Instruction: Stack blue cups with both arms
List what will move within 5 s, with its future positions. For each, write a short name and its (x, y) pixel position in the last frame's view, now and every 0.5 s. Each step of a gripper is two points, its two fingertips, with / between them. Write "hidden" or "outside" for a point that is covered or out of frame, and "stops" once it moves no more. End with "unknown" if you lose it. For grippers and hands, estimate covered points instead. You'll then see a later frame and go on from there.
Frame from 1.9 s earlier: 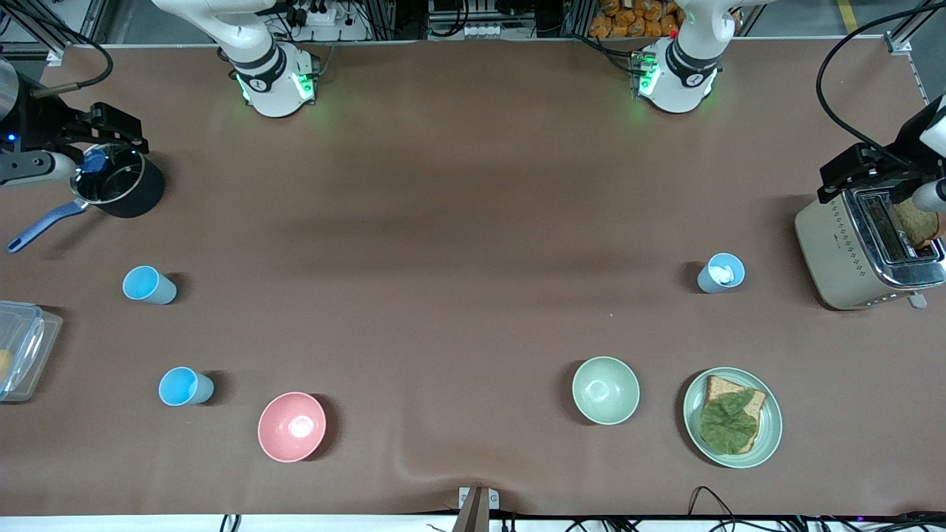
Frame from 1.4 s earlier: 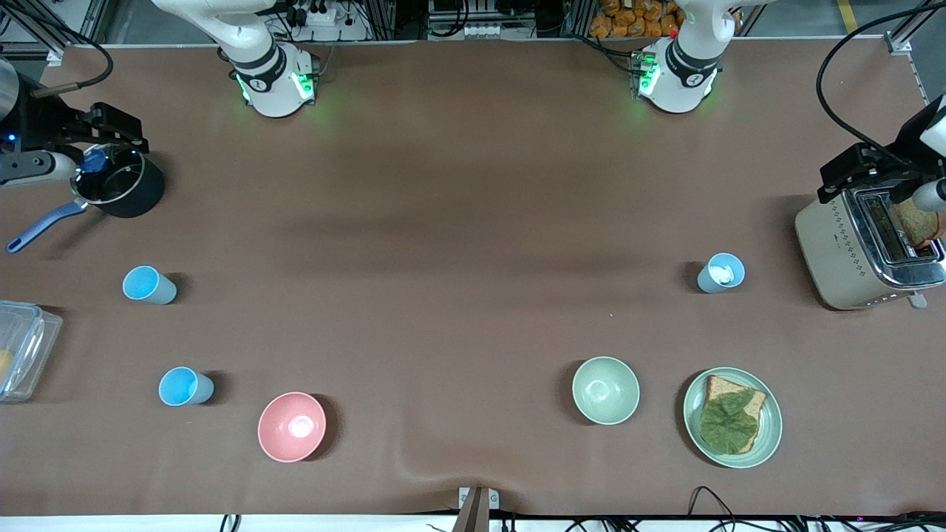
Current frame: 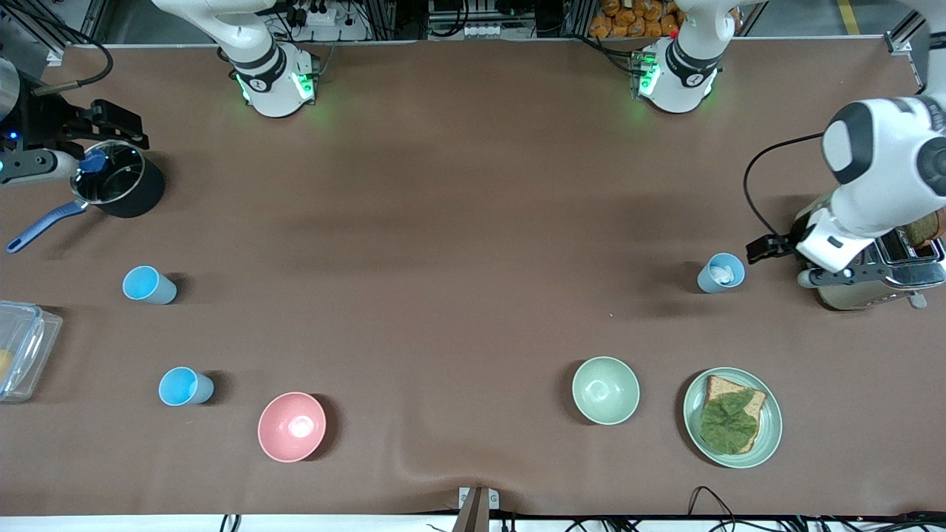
pale blue cup: (721, 273) (721, 274) (720, 274) (712, 278) (630, 278) (507, 255) (466, 255) stops
bright blue cup: (148, 285) (148, 285) (148, 285) (148, 285) (148, 285) (148, 285) (148, 285) (150, 285) (166, 288) (264, 260) (384, 253)
robot's left gripper: (750, 262)/(794, 258) (725, 273)/(764, 269) (724, 275)/(750, 273) (736, 278)/(737, 278) (653, 286)/(654, 286) (521, 253)/(522, 253) (474, 251)/(476, 251) (470, 256)/(482, 254) (475, 263)/(514, 255) (603, 288)/(650, 269) (734, 280)/(786, 265)
robot's right gripper: (87, 153)/(146, 143) (94, 160)/(152, 150) (122, 200)/(172, 194) (100, 227)/(143, 229) (101, 256)/(145, 259) (125, 278)/(165, 279) (137, 283)/(173, 283) (156, 284)/(163, 284) (173, 284)/(175, 284) (267, 237)/(268, 237) (399, 233)/(400, 232)

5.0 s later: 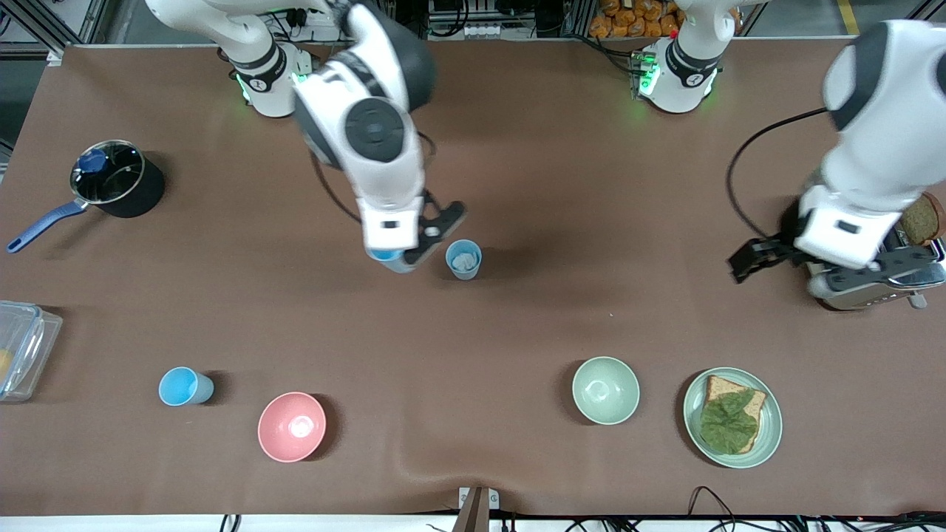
bright blue cup: (389, 253) (428, 271) (458, 253) stops
robot's left gripper: (738, 280)/(790, 264) (762, 255)/(817, 242) (788, 233)/(845, 221) (788, 228)/(843, 216) (788, 225)/(843, 213) (793, 222)/(848, 210) (812, 219)/(867, 204) (823, 207)/(879, 192) (822, 198)/(878, 184) (815, 190)/(875, 182) (813, 189)/(873, 184)
robot's right gripper: (403, 234)/(404, 233) (438, 255)/(439, 254) (468, 236)/(469, 235) (467, 235)/(468, 235) (470, 236)/(471, 235) (468, 238)/(483, 232) (440, 249)/(480, 234) (294, 249)/(346, 234) (127, 230)/(185, 222) (42, 190)/(103, 183) (46, 192)/(107, 184)

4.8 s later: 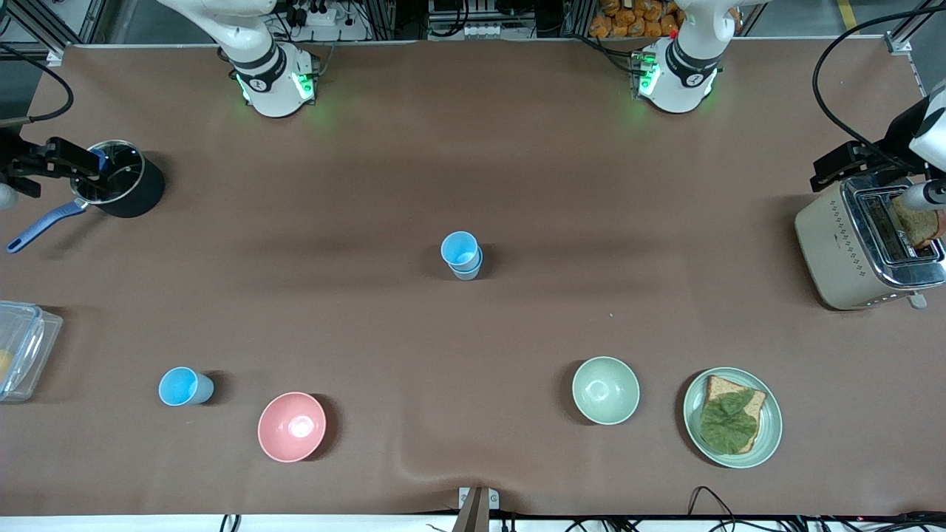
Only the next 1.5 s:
robot's right gripper: (42, 191)/(104, 184) (55, 193)/(115, 184) (64, 195)/(124, 186) (47, 195)/(109, 187)

